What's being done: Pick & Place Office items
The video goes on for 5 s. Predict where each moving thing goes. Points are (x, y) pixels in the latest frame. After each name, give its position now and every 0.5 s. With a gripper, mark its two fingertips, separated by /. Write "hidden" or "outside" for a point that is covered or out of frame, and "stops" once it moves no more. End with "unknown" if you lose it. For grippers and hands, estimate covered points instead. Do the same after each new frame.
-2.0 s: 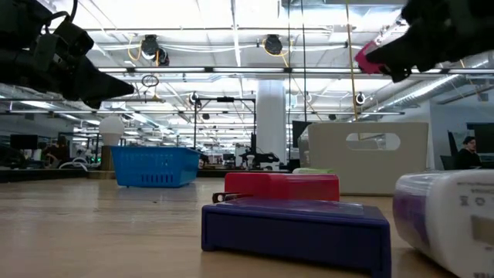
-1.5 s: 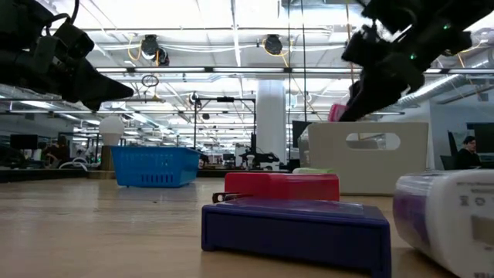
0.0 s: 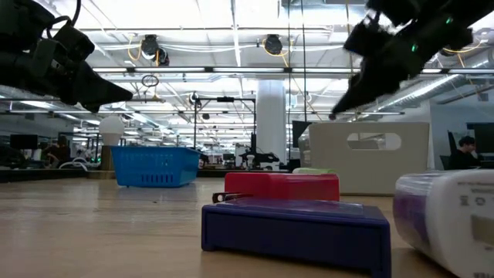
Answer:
robot's left gripper: (132, 95)/(132, 94) (132, 95)/(132, 94) (133, 95)/(132, 94) (132, 96)/(132, 95) (132, 95)/(132, 94) (131, 94)/(131, 93) (133, 97)/(132, 95) (134, 94)/(133, 93) (179, 53)/(177, 50) (236, 55)/(228, 37) (325, 99)/(324, 28)
robot's right gripper: (332, 111)/(328, 114) (374, 31)/(374, 32) (391, 42)/(391, 42) (388, 66)/(388, 66) (388, 67)/(388, 67) (388, 68)/(388, 68) (388, 68)/(388, 68) (388, 70)/(388, 70) (389, 62)/(388, 62) stops

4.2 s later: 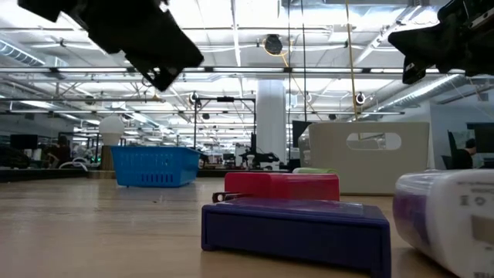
dark blue stamp pad: (296, 232) (296, 232) (296, 232) (297, 232) (303, 231) (308, 238) (307, 250) (301, 245) (268, 230) (186, 211) (162, 204)
purple and white USB charger: (455, 223) (455, 223) (455, 223) (455, 223) (455, 223) (460, 223) (466, 223) (463, 224) stops
robot's left gripper: (203, 61)/(201, 57) (273, 79)/(264, 40) (306, 154)/(271, 100) (283, 184)/(239, 172) (291, 216)/(249, 213) (279, 199)/(269, 195) outside (311, 107)/(310, 107) (227, 230)/(226, 230) (146, 234)/(146, 234) (137, 185)/(137, 185)
robot's right gripper: (389, 61)/(389, 61) (389, 61)/(389, 61) (388, 64)/(388, 64) (385, 67)/(385, 67) (382, 70)/(382, 70) stops

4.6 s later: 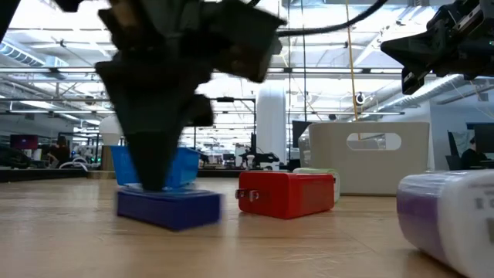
dark blue stamp pad: (169, 207) (161, 204) (152, 201) (144, 198) (149, 197) hidden hidden (123, 99) (123, 94) (137, 80) (155, 118)
robot's left gripper: (131, 228)/(131, 228) (142, 168)/(141, 168) (178, 141)/(163, 142) (184, 178)/(111, 195) (160, 212)/(131, 217) (182, 27)/(158, 8) (163, 16)/(157, 4) (141, 81)/(138, 76) (132, 98)/(127, 92) (143, 57)/(142, 49) (170, 130)/(172, 129)
robot's right gripper: (381, 69)/(381, 69) (381, 70)/(381, 70) (381, 69)/(381, 69) (383, 69)/(383, 69) (383, 70)/(383, 70) (383, 71)/(383, 71) (384, 67)/(384, 67) (376, 80)/(376, 80) (371, 66)/(371, 66) (373, 61)/(373, 61) (370, 68)/(370, 68)

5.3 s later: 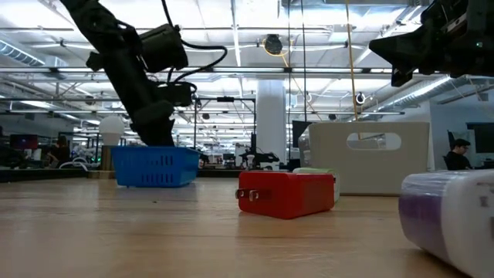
red wall charger: (286, 195) (286, 195) (286, 195) (286, 195) (286, 195) (286, 195) (286, 195) (286, 195) (286, 195) (286, 195) (280, 149)
robot's left gripper: (176, 163)/(178, 164) (174, 162)/(177, 162) (172, 73)/(171, 66) (149, 57)/(149, 57) (138, 90)/(138, 90) (137, 101)/(137, 101) (138, 98)/(138, 98) (137, 102)/(137, 101) (137, 102)/(137, 101) (136, 104)/(136, 104) (136, 106)/(135, 106)
robot's right gripper: (370, 68)/(370, 68) (370, 68)/(370, 68) (370, 68)/(370, 68) (370, 67)/(370, 67) (370, 67)/(370, 67) (370, 68)/(370, 68) (353, 75)/(353, 75) (330, 84)/(318, 88) (314, 82)/(261, 93) (309, 157)/(247, 157) (322, 221)/(251, 210)

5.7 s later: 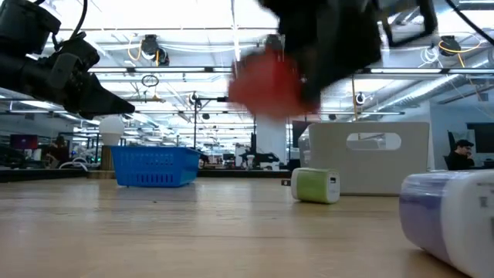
red wall charger: (273, 85) (304, 81) (334, 76) (365, 72) (351, 96) hidden hidden hidden hidden hidden hidden
robot's right gripper: (286, 107)/(250, 117) outside/(313, 10) (367, 42)/(357, 54) (363, 72)/(357, 81) (346, 89)/(345, 95) (339, 141)/(338, 141) (342, 158)/(340, 156) (338, 138)/(335, 139) (350, 33)/(348, 41) (383, 41)/(383, 41) (383, 62)/(383, 62)

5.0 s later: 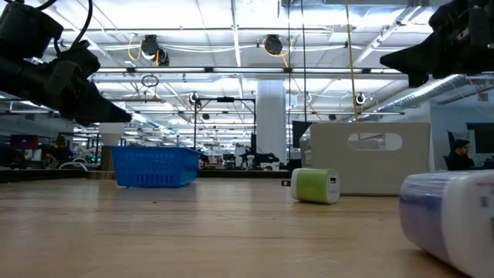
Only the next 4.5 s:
robot's right gripper: (383, 62)/(383, 62) (377, 88)/(377, 88) (378, 84)/(378, 84) (360, 68)/(360, 68) (334, 84)/(321, 85) (331, 115)/(294, 114) (319, 159)/(277, 152) (328, 180)/(284, 171) (316, 192)/(277, 181) (316, 188)/(275, 179)

